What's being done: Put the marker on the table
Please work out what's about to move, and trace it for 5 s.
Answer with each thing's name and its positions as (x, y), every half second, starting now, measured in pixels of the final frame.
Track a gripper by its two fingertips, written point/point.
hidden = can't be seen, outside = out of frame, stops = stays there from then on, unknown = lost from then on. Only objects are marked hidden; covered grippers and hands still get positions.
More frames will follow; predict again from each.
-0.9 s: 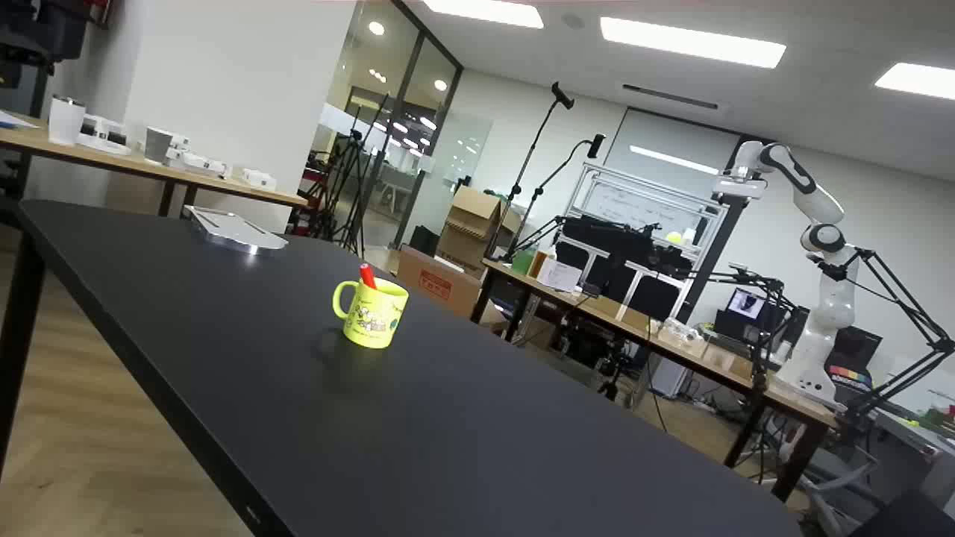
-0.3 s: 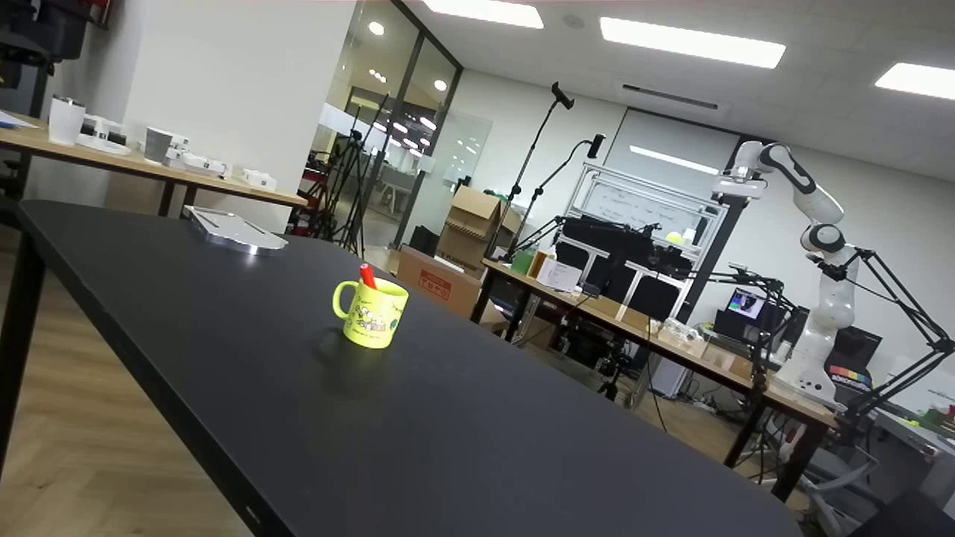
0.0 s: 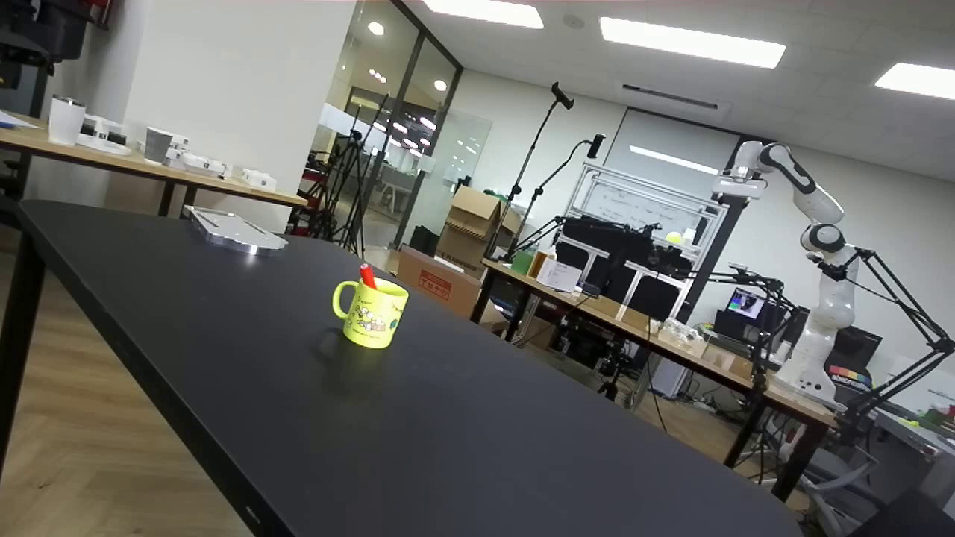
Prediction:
gripper: outside outside (419, 25)/(389, 18) (454, 89)/(446, 82) (423, 122)/(434, 111) (403, 149)/(411, 129) (402, 149)/(411, 130) (407, 181)/(418, 159) (406, 201)/(420, 177) (391, 233)/(406, 208) (379, 256)/(396, 231)

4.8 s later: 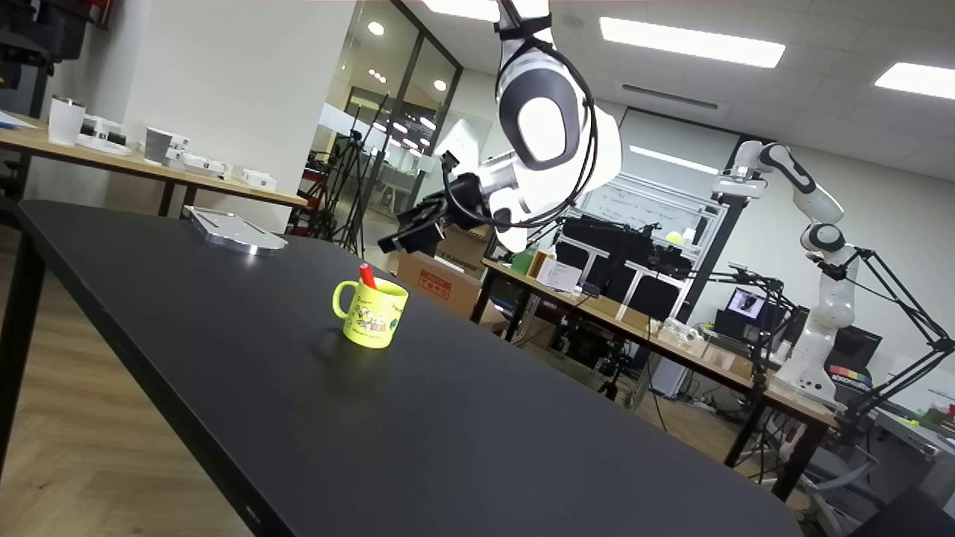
red and white marker: (378, 303) (378, 303) (378, 303) (378, 303) (381, 296) (404, 254) (428, 212) (473, 201) (536, 260) (541, 324) (514, 373)
gripper: (382, 248)/(399, 223) (377, 266)/(393, 240) (366, 282)/(382, 255) (358, 282)/(369, 265) (364, 276)/(368, 270) (383, 237)/(386, 231) (400, 170)/(404, 165) (459, 176)/(462, 170) (527, 244)/(528, 237) (514, 310)/(514, 303) (483, 362)/(484, 355)

